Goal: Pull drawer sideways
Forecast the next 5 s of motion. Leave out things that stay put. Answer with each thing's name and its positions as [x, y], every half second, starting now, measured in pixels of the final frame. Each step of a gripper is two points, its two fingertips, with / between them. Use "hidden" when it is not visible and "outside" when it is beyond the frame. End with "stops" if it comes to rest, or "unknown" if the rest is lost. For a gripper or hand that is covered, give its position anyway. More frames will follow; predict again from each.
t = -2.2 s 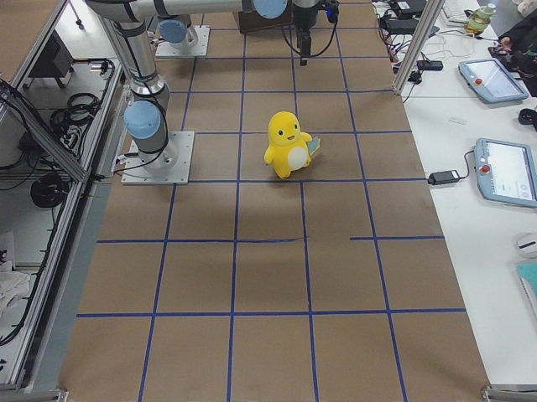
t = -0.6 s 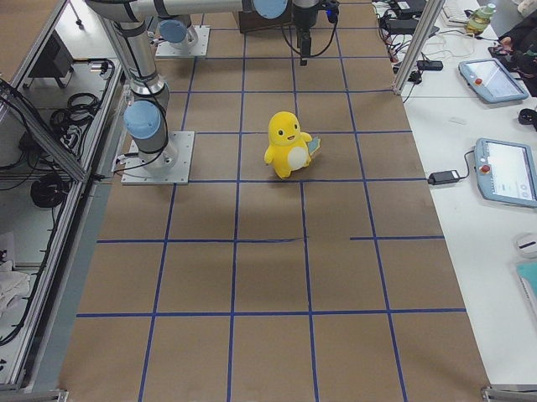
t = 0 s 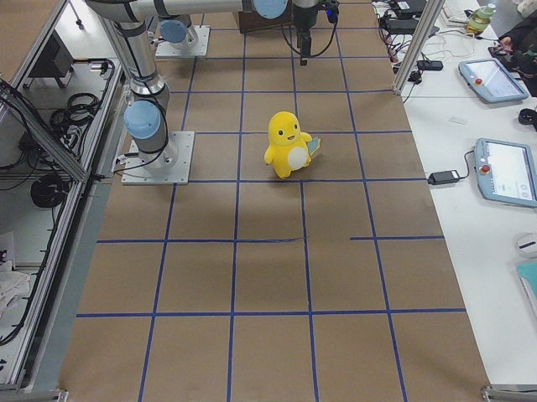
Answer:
robot's left gripper: outside outside outside outside/[294, 4] outside/[292, 8] outside/[292, 10] outside/[292, 8] outside/[289, 8] outside/[285, 8] stops

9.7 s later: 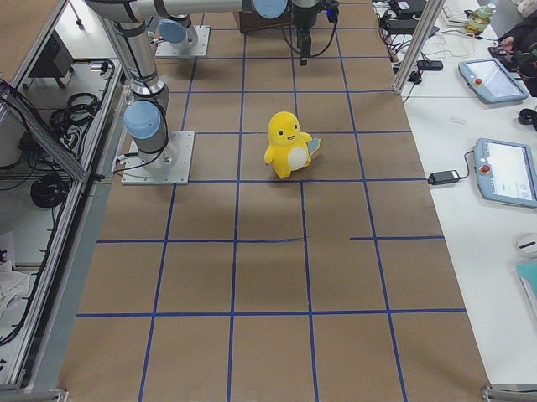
robot's left gripper: outside outside outside/[281, 0] outside outside outside/[281, 1] outside/[282, 3] [281, 2]/[282, 5] [281, 3]/[282, 7] stops

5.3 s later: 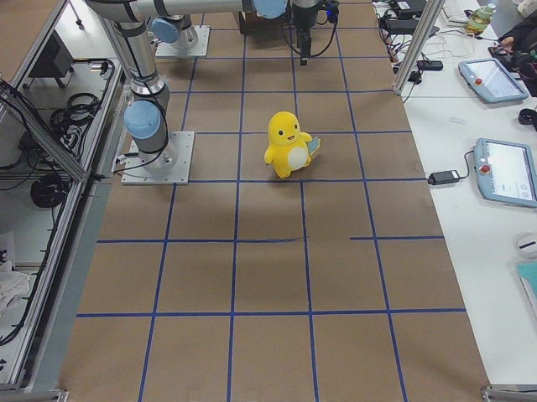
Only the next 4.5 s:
robot's left gripper: [283, 7]/[284, 11] [284, 9]/[285, 13] [285, 11]/[286, 14] [287, 12]/[287, 15] [287, 11]/[288, 18] [287, 3]/[292, 22] outside/[304, 13] outside outside outside

